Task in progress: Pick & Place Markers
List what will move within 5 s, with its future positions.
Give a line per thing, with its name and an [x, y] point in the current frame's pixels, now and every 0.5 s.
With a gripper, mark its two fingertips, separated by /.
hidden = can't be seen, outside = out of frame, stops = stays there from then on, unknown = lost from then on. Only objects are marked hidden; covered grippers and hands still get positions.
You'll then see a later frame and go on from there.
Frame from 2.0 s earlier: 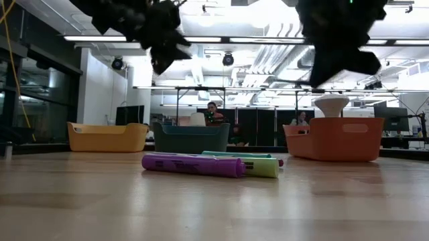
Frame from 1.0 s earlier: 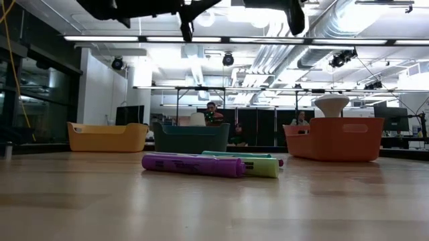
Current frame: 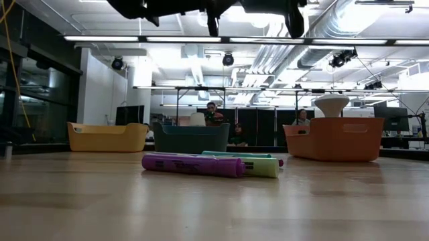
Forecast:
thin pen with blue cap: [212, 23] [212, 26] [211, 28] [204, 36] [181, 55] [146, 83] [120, 104] [109, 125] hidden hidden hidden
robot's left gripper: outside outside outside [235, 15]/[234, 13] [191, 55]/[191, 53] [155, 87]/[155, 86] [126, 108]/[126, 109] [114, 130]/[114, 131] [110, 141]/[108, 142] [114, 136]/[112, 137] [122, 111]/[121, 112]
robot's right gripper: [242, 19]/[242, 20] [242, 19]/[242, 20] [241, 9]/[244, 22] outside/[268, 17] [270, 6]/[274, 22] [271, 10]/[276, 26] [271, 12]/[276, 27] [271, 12]/[276, 27] [271, 12]/[276, 27] [271, 11]/[276, 27] [274, 19]/[279, 34]

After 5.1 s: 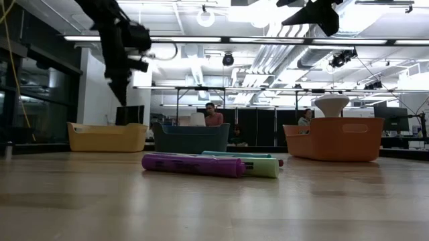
yellow highlighter: [228, 165] [228, 165] [228, 165] [228, 165] [228, 165] [228, 165] [228, 165] [228, 165] [245, 167] stops
robot's left gripper: [126, 105]/[126, 106] [137, 83]/[135, 82] [145, 61]/[140, 59] [136, 82]/[123, 78] [152, 125]/[124, 121] [168, 132]/[144, 132] [171, 140]/[146, 142] [167, 157]/[141, 160] [165, 171]/[139, 176] [159, 173]/[147, 175] [152, 175]/[142, 176]
robot's right gripper: [275, 19]/[280, 34] [270, 25]/[274, 40] [270, 24]/[274, 40] [286, 38]/[288, 54] [290, 41]/[292, 57] stops

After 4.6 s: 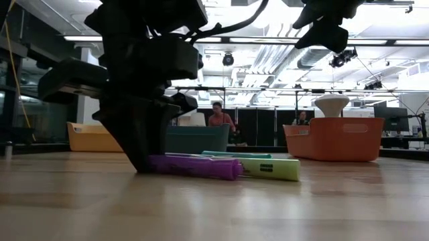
magenta highlighter: [192, 167] [192, 166] [186, 145] hidden hidden hidden hidden hidden hidden hidden [249, 4]
robot's left gripper: [156, 174]/[148, 175] [151, 175]/[142, 176] [154, 151]/[146, 151] [194, 64]/[191, 63] [239, 5]/[240, 1] outside outside outside outside outside outside
robot's right gripper: [291, 42]/[293, 59] [290, 42]/[293, 59] [291, 42]/[293, 59] [287, 38]/[289, 55] [266, 11]/[267, 27] outside outside outside outside outside [230, 3]/[230, 8]

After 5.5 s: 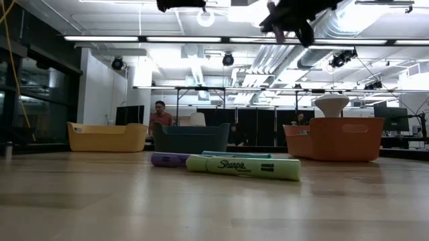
magenta highlighter: [276, 22] [306, 67] [315, 99] hidden hidden hidden hidden hidden hidden hidden hidden
robot's left gripper: [206, 4]/outside [195, 15]/[197, 3] [191, 23]/[191, 12] [189, 25]/[188, 15] [189, 24]/[188, 15] [189, 24]/[188, 15] [189, 24]/[188, 15] [188, 25]/[189, 11] [166, 8]/outside [140, 21]/outside [120, 21]/outside
robot's right gripper: [257, 36]/[259, 39] [289, 85]/[292, 88] [302, 122]/[306, 123] [314, 152]/[318, 152] [316, 156]/[321, 156] [314, 156]/[323, 156] [307, 138]/[317, 140] [286, 79]/[292, 85] [277, 35]/[279, 45] [261, 5]/[263, 18] [245, 41]/[250, 51]

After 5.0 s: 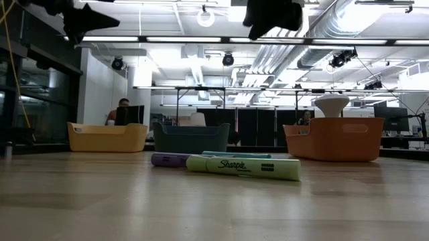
yellow highlighter: [243, 167] [243, 167] [243, 167] [243, 167] [243, 167] [243, 167] [243, 167] [245, 165] [259, 106] [281, 61] [302, 33]
robot's left gripper: [120, 21]/outside [107, 28]/[96, 3] [105, 26]/[93, 1] [105, 26]/[91, 1] [103, 28]/[90, 3] [103, 28]/[89, 4] [103, 29]/[89, 4] [103, 30]/[90, 5] [103, 31]/[90, 6] [103, 31]/[90, 7] [102, 34]/[89, 10]
robot's right gripper: [245, 41]/[250, 51] [260, 97]/[264, 103] [261, 145]/[266, 146] [248, 157]/[255, 157] [245, 193]/[253, 189] [252, 222]/[258, 216] [256, 222]/[259, 219] [253, 190]/[257, 189] [263, 128]/[267, 130] [276, 49]/[280, 53] [301, 44]/[305, 45]

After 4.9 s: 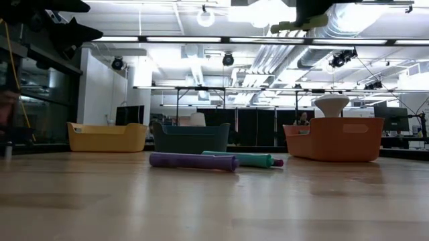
yellow highlighter: [299, 25] [312, 64] [321, 101] hidden hidden hidden hidden hidden hidden hidden hidden
robot's left gripper: [102, 34]/[89, 10] [102, 34]/[89, 9] [100, 34]/[86, 8] [99, 38]/[87, 12] [99, 38]/[87, 12] [99, 38]/[87, 12] [99, 38]/[87, 12] [98, 41]/[86, 16] [98, 41]/[86, 16] [96, 40]/[83, 14] [94, 44]/[82, 18]
robot's right gripper: [298, 41]/[303, 43] [306, 66]/[310, 67] [318, 115]/[323, 116] [327, 142]/[332, 142] [329, 152]/[333, 152] [326, 152]/[335, 152] [297, 104]/[305, 107] [261, 49]/[265, 56] [245, 15]/[247, 26] [207, 46]/[211, 60] [183, 73]/[189, 83]

